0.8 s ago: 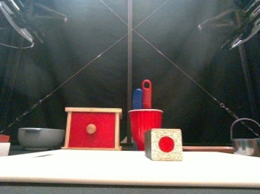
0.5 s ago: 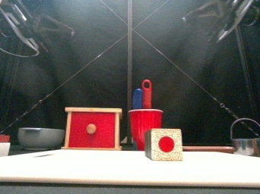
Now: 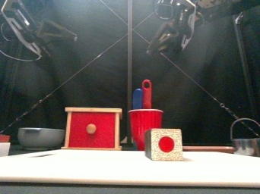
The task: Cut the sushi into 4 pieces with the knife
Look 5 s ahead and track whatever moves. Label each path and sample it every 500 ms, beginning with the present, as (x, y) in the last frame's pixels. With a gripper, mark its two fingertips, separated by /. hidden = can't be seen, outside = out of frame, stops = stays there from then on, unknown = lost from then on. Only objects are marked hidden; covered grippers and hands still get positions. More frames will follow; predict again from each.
red plastic utensil: (147, 114) (147, 114) (147, 114) (147, 114) (146, 114) (150, 114) (154, 114) (153, 114) (152, 115) stops
robot's left gripper: (71, 35)/(71, 35) (71, 35)/(71, 35) (70, 38)/(70, 38) (69, 39)/(69, 39) (69, 40)/(69, 40) (69, 40)/(68, 40) (68, 42)/(68, 41) (68, 43)/(67, 43) stops
robot's right gripper: (151, 45)/(151, 50) (143, 63)/(144, 73) (142, 84)/(143, 88) (141, 90)/(141, 92) (143, 96)/(143, 97) (142, 99)/(142, 100) (147, 99)/(147, 100) (149, 100)/(148, 102) (143, 92)/(144, 94) (143, 92)/(144, 96) (140, 87)/(141, 91)

